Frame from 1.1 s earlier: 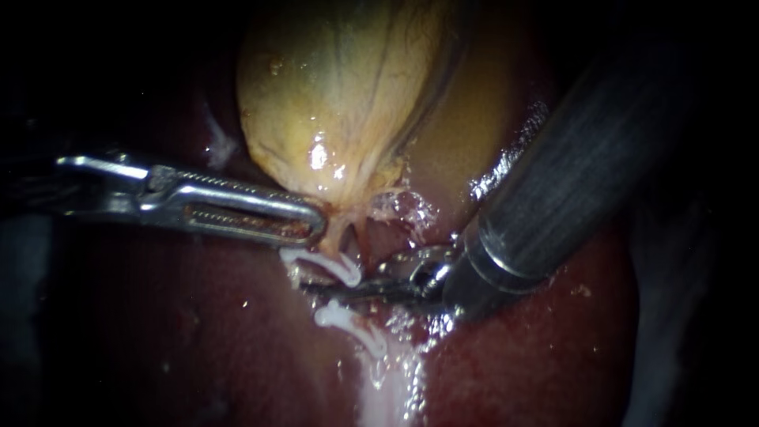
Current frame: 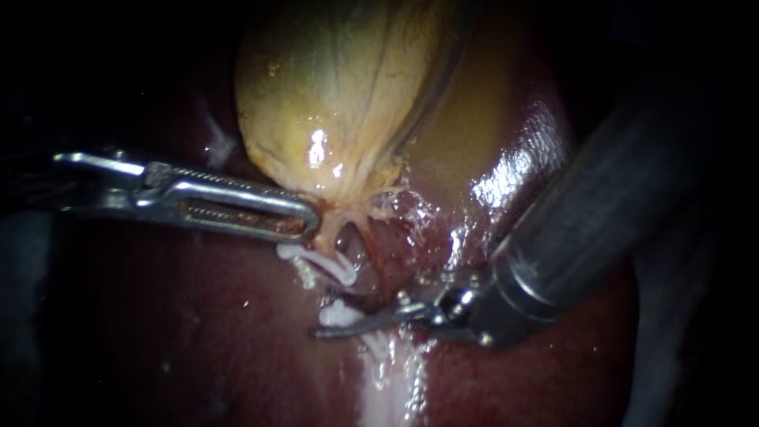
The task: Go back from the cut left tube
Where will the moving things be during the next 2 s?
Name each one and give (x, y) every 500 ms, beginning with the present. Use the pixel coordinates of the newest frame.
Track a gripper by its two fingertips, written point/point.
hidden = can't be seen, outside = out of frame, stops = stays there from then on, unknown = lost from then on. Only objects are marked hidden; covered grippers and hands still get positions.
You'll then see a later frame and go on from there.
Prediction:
white surgical clip: (318, 262) (316, 260) (319, 260) (330, 263) (344, 267)
left gripper: (320, 216)/(315, 229) (317, 211)/(312, 224) (320, 212)/(315, 225) (336, 214)/(331, 227) (361, 218)/(355, 230)
right gripper: (336, 295)/(313, 334) (396, 261)/(397, 322) (449, 223)/(461, 290) (455, 218)/(467, 286) (455, 217)/(467, 285)

